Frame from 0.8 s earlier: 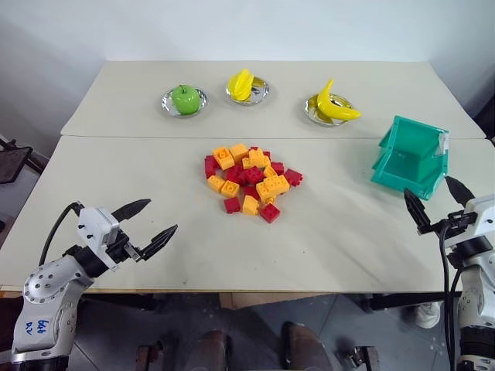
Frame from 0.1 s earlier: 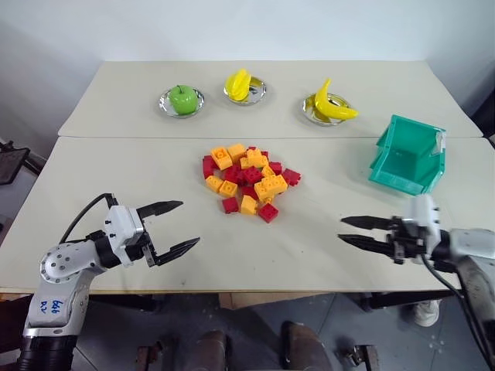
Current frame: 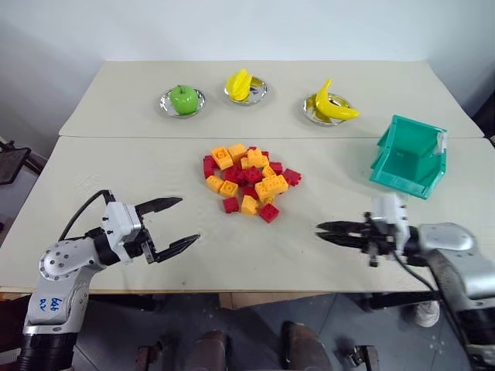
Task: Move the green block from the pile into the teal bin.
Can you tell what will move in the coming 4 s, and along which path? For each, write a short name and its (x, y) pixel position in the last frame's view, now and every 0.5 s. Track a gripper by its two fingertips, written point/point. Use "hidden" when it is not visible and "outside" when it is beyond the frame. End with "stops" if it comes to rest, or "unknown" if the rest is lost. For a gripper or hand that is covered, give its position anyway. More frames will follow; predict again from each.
green block: hidden hidden hidden (250, 177) (248, 177) (247, 176) (242, 176) (239, 179) (285, 148)
large orange block: (271, 186) (274, 184) (286, 168) (298, 158) hidden hidden (289, 157) (287, 156) (294, 161)
orange studded block: (254, 159) (254, 157) (252, 149) (254, 142) (252, 142) (250, 142) (246, 142) (244, 142) (250, 142)
left gripper: (183, 199)/(200, 234) (166, 192)/(189, 222) (166, 193)/(189, 221) (166, 193)/(189, 222) (168, 193)/(191, 221) (171, 192)/(192, 221) (173, 196)/(194, 226) (174, 198)/(194, 229) (195, 182)/(216, 215)
right gripper: (315, 233)/(316, 226) (240, 184)/(241, 182) (254, 185)/(255, 183) (286, 175)/(287, 172) (268, 179)/(276, 167) (249, 182)/(264, 162) (235, 184)/(252, 161) (230, 186)/(243, 168) (274, 154)/(289, 137)

